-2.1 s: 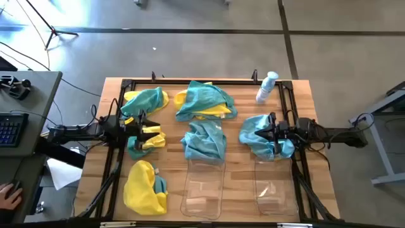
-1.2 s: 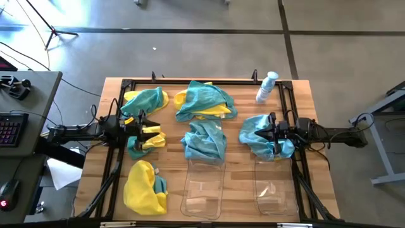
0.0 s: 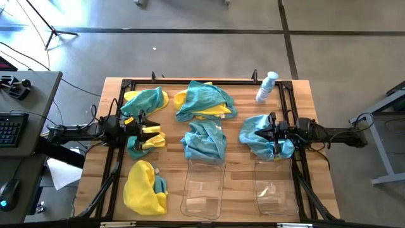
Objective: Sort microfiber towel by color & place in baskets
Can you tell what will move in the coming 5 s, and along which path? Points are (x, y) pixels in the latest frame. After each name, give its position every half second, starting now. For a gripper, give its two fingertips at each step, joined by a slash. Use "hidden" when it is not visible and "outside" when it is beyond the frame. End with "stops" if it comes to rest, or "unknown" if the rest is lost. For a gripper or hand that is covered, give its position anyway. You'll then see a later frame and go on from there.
robot's right gripper: (255, 133)/(255, 133) (255, 133)/(255, 133) (255, 133)/(255, 133) (255, 133)/(255, 133) (256, 119)/(256, 119) (233, 114)/(233, 114) (210, 119)/(211, 114) (205, 135)/(207, 129) (208, 137)/(211, 131) (214, 135)/(214, 135) (211, 119)/(211, 119)

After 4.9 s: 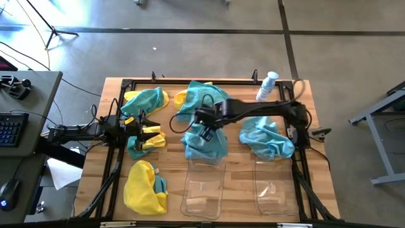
teal microfiber towel: (205, 137) (205, 135) (204, 138) (202, 164) (200, 177) (200, 182) (202, 183) (204, 184) stops
robot's right gripper: (210, 123)/(210, 123) (206, 115)/(206, 115) (213, 138)/(213, 138) (209, 165)/(209, 165) (203, 179)/(203, 179) (201, 184)/(201, 184) (193, 185)/(193, 184) (195, 188)/(197, 183) (200, 178)/(201, 171) (214, 164)/(214, 163) (215, 162)/(215, 162)

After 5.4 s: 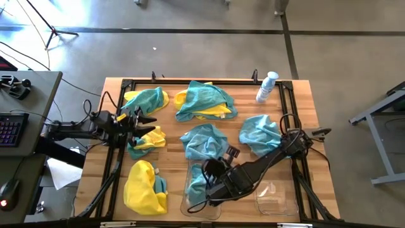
teal microfiber towel: (143, 103) (143, 103) (143, 103) (143, 103) (143, 103) (143, 104) (148, 107) (161, 115) (173, 122) (192, 139) (216, 170)
robot's left gripper: (158, 121)/(157, 128) (166, 119)/(167, 126) (164, 108)/(169, 112) (145, 104)/(152, 106) (139, 96)/(145, 100) (140, 101)/(145, 106) (143, 104)/(143, 104) (148, 98)/(148, 98) (163, 104)/(163, 104) (187, 133)/(187, 133) (208, 163)/(208, 163)
robot's right gripper: (214, 161)/(214, 161) (229, 160)/(229, 160) (243, 152)/(243, 152) (247, 136)/(247, 136) (247, 126)/(247, 126) (247, 124)/(247, 124) (247, 124)/(247, 124) (249, 125)/(249, 125) (249, 128)/(249, 128) (250, 133)/(250, 133) (251, 140)/(251, 140)

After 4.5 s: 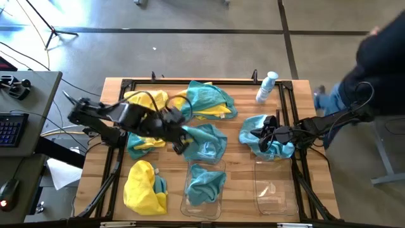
teal microfiber towel: (192, 139) (216, 170) (204, 186) (209, 186) (205, 189) stops
robot's left gripper: (187, 133)/(187, 133) (208, 163)/(208, 163) (196, 181)/(196, 181) (204, 184)/(204, 184) (203, 186)/(203, 186) (206, 187)/(206, 187) (204, 184)/(204, 189) (202, 178)/(203, 185) (204, 169)/(204, 176) (215, 147)/(215, 153) (216, 140)/(215, 146)
robot's right gripper: (250, 133)/(250, 133) (251, 140)/(251, 140) (252, 149)/(252, 149) (253, 154)/(253, 154) (253, 157)/(253, 157) (253, 157)/(253, 157) (253, 157)/(253, 157) (253, 156)/(253, 156) (252, 155)/(252, 155) (251, 142)/(251, 142) (249, 138)/(249, 138)

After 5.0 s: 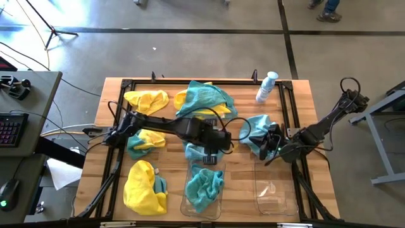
light blue microfiber towel: (265, 137) (265, 137) (265, 137) (265, 137) (265, 137) (265, 137) (251, 143) (237, 148) (222, 158) (205, 182) (201, 190)
robot's left gripper: (216, 140)/(215, 146) (202, 140)/(202, 146) (180, 137)/(180, 142) (174, 133)/(175, 139) (175, 133)/(176, 139) (175, 133)/(176, 139) (175, 133)/(175, 139) (174, 134)/(175, 139) (172, 135)/(173, 140) (170, 136)/(170, 142) (167, 135)/(167, 141)
robot's right gripper: (249, 138)/(249, 138) (246, 131)/(246, 131) (263, 126)/(263, 126) (264, 131)/(270, 128) (270, 139)/(276, 135) (268, 135)/(269, 135) (255, 116)/(255, 116) (245, 116)/(245, 116) (223, 150)/(223, 150) (208, 183)/(208, 183) (202, 178)/(202, 178)

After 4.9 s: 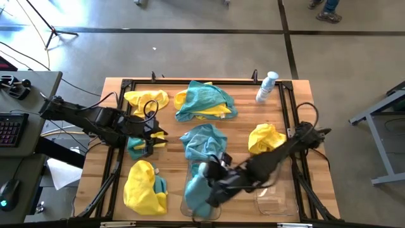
robot's left gripper: (168, 135)/(168, 141) (164, 135)/(164, 141) (163, 139)/(163, 145) (162, 144)/(162, 149) stops
robot's right gripper: (204, 178)/(204, 178) (199, 178)/(199, 178) (201, 183)/(201, 183) (203, 186)/(203, 186) (203, 187)/(203, 187) (203, 191)/(205, 187) (202, 189)/(204, 184) (204, 173)/(207, 168) (210, 159)/(211, 158) (216, 149)/(216, 149) (222, 130)/(222, 130)

